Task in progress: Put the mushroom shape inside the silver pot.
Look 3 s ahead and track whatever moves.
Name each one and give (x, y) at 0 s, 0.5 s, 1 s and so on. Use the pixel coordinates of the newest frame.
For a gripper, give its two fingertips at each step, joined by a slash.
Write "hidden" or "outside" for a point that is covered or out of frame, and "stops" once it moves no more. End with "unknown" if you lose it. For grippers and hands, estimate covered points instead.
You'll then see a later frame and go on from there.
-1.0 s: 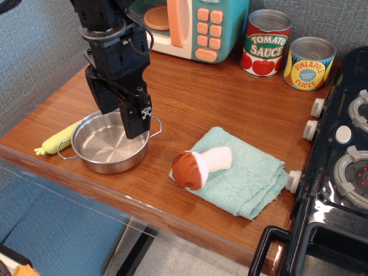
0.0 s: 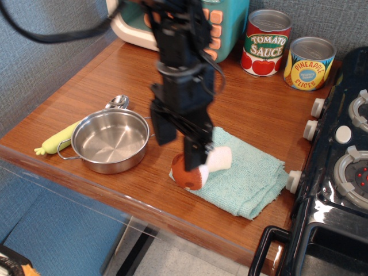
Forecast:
plush mushroom with brown cap: (200, 167) (206, 166) (213, 152) (156, 123) (99, 131) (100, 136) (107, 141)
light blue folded towel: (232, 173) (238, 175) stops
black robot gripper: (165, 140)/(194, 167) (183, 156)/(211, 181) (193, 144)/(211, 160) (134, 119)/(150, 134) (75, 125)/(94, 141) (70, 107)/(99, 130) (94, 89)/(123, 118)

